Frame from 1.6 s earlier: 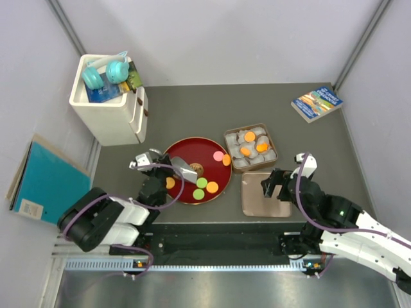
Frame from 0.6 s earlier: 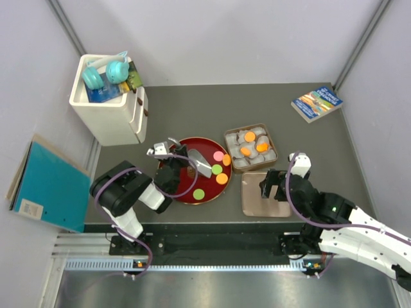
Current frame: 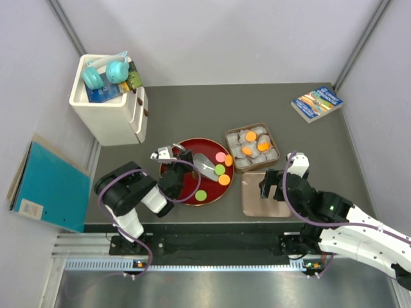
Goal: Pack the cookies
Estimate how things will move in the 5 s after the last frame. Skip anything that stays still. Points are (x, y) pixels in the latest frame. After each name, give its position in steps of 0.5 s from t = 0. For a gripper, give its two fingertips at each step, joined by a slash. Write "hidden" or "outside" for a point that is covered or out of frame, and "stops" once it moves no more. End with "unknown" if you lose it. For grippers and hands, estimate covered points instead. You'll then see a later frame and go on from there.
metal scoop: (199, 163) (203, 162) (207, 161) (208, 159) (202, 158) (200, 144) (214, 123) (215, 113) (215, 111) (217, 114) (221, 116)
green cookie: (220, 169) (224, 169) (228, 169) (226, 168) (220, 167) (218, 155) (231, 134) (232, 126) (230, 124) (231, 128) (234, 130)
robot's left gripper: (189, 152)/(191, 152) (194, 151)/(196, 151) (194, 148)/(197, 147) (196, 147)/(199, 146) (187, 147)/(189, 147) (189, 128)/(191, 127) (205, 108)/(207, 107) (203, 100)/(205, 99) (206, 98)/(208, 97) (209, 99)/(211, 99) (213, 100)/(216, 100)
robot's right gripper: (261, 184)/(284, 183) (261, 183)/(284, 183) (261, 184)/(284, 183) (261, 184)/(284, 183) (261, 184)/(284, 184) (262, 182)/(285, 182) (266, 180)/(289, 180) (270, 175)/(294, 176) stops

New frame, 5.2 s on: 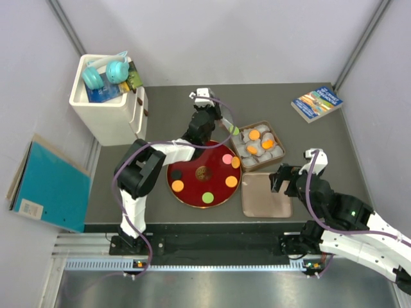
metal scoop: (223, 117) (218, 118) (215, 118) (203, 128) (200, 149) (214, 149) (214, 149) (187, 145) (171, 159) (165, 163) (167, 162)
robot's left gripper: (214, 99)/(217, 99) (212, 100)/(214, 100) (210, 99)/(213, 99) (182, 105)/(185, 105) (191, 136)/(193, 135) (204, 132)/(206, 132) (207, 133)/(209, 133) (172, 132)/(175, 131) (159, 140)/(162, 139) (151, 143)/(154, 142) (155, 142)/(158, 142)
robot's right gripper: (271, 175)/(295, 175) (271, 175)/(295, 176) (271, 175)/(295, 176) (267, 177)/(291, 177) (264, 177)/(288, 178) (263, 179)/(287, 180) (264, 180)/(288, 181) stops

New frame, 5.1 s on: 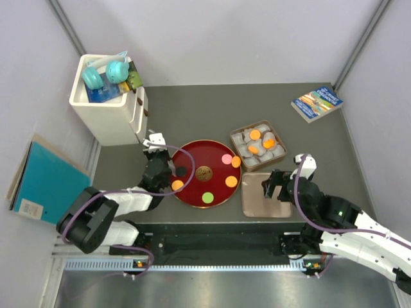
metal scoop: (168, 161) (187, 159) (201, 159) (208, 160) (213, 162) (216, 163) (217, 165) (214, 169) (214, 172) (221, 167) (224, 166)
orange cookie: (231, 182) (231, 182) (234, 183) (235, 184) (235, 186) (235, 186) (235, 187) (234, 188) (233, 190) (235, 185) (237, 184)
black cookie: (181, 171) (206, 173) (222, 176) (227, 178) (229, 178) hidden hidden hidden hidden hidden hidden
robot's left gripper: (157, 140)/(160, 140) (178, 138)/(180, 138) (191, 144)/(193, 144) (200, 141)/(202, 141) (202, 145)/(204, 145) (208, 147)/(210, 146) (207, 147)/(209, 147) (206, 152)/(208, 152) (209, 153)/(211, 153) (217, 148)/(219, 148) (220, 147)/(222, 146)
robot's right gripper: (263, 182)/(286, 182) (263, 182)/(286, 183) (262, 184)/(285, 184) (260, 186)/(284, 185) (259, 187)/(282, 186) (259, 187)/(282, 187) (259, 187)/(282, 187) (257, 187)/(280, 186) stops

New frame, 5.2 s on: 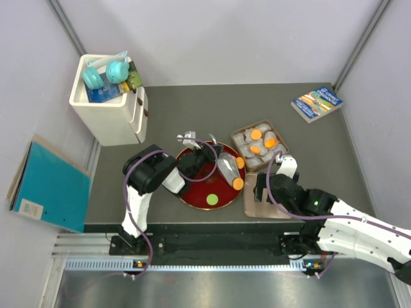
metal scoop: (225, 166) (224, 168) (210, 166) (213, 149) (218, 130) (225, 117) (227, 109) (225, 113) (226, 114) (225, 114) (214, 108)
orange cookie: (238, 184) (235, 184) (222, 178) (226, 162) (232, 144) (238, 131) (240, 124) (237, 129) (239, 132) (242, 137) (242, 140)
robot's left gripper: (221, 146)/(223, 146) (220, 150)/(222, 150) (204, 148)/(205, 148) (200, 137)/(202, 137) (209, 114)/(211, 113) (220, 96)/(222, 96) (218, 92)/(220, 92) (217, 99)/(219, 99) (220, 97)/(222, 97) (220, 96)/(223, 96) (208, 88)/(210, 88)
robot's right gripper: (255, 189)/(278, 188) (255, 189)/(278, 188) (255, 188)/(278, 188) (258, 182)/(281, 182) (265, 179)/(289, 179) (269, 179)/(293, 179) (271, 177)/(295, 178) stops

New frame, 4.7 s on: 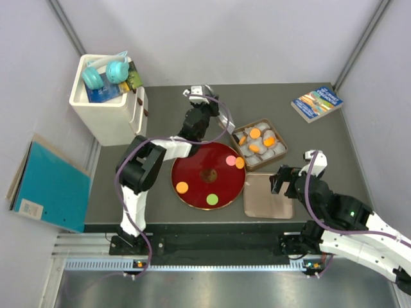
metal scoop: (222, 114) (206, 106) (189, 150) (188, 175) (194, 180) stops
robot's left gripper: (214, 95)/(217, 95) (192, 84)/(195, 84) (179, 132)/(182, 132) (180, 156)/(183, 155) (182, 153)/(187, 152) (180, 146)/(199, 143) (184, 125)/(203, 117) (193, 140)/(210, 134) (194, 147)/(206, 143) (197, 146)/(206, 143) (202, 147)/(210, 144)
robot's right gripper: (271, 177)/(296, 177) (271, 176)/(295, 177) (267, 177)/(291, 177) (266, 177)/(290, 178) (268, 179)/(291, 180) (268, 179)/(291, 180) (278, 149)/(304, 155) (281, 153)/(296, 159) (280, 161)/(292, 166) (287, 178)/(300, 184) (290, 190)/(300, 196)

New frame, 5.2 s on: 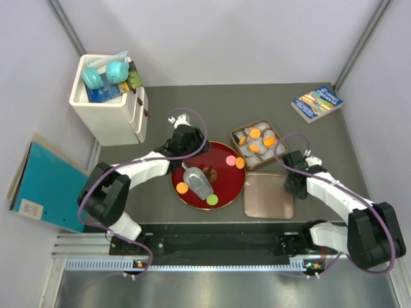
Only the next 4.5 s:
rose-gold tin lid: (268, 196) (268, 192) (267, 188) (269, 179) (267, 167) (258, 158) (253, 155) (251, 153) (249, 153) (247, 157)
robot's left gripper: (202, 148)/(210, 144) (201, 151)/(209, 147) (201, 152)/(209, 148) (200, 151)/(208, 147) (199, 148)/(209, 144) (210, 121)/(220, 119) (224, 125)/(227, 130) (226, 129)/(227, 134) (233, 139)/(233, 141) (233, 140)/(233, 140)
robot's right gripper: (289, 191)/(298, 195) (290, 193)/(291, 194) (292, 191)/(293, 192) (295, 181)/(295, 181) (297, 172)/(298, 172) (287, 163)/(287, 163) (284, 156)/(284, 156) (282, 157)/(282, 157) (278, 157)/(278, 157) (277, 156)/(279, 157)

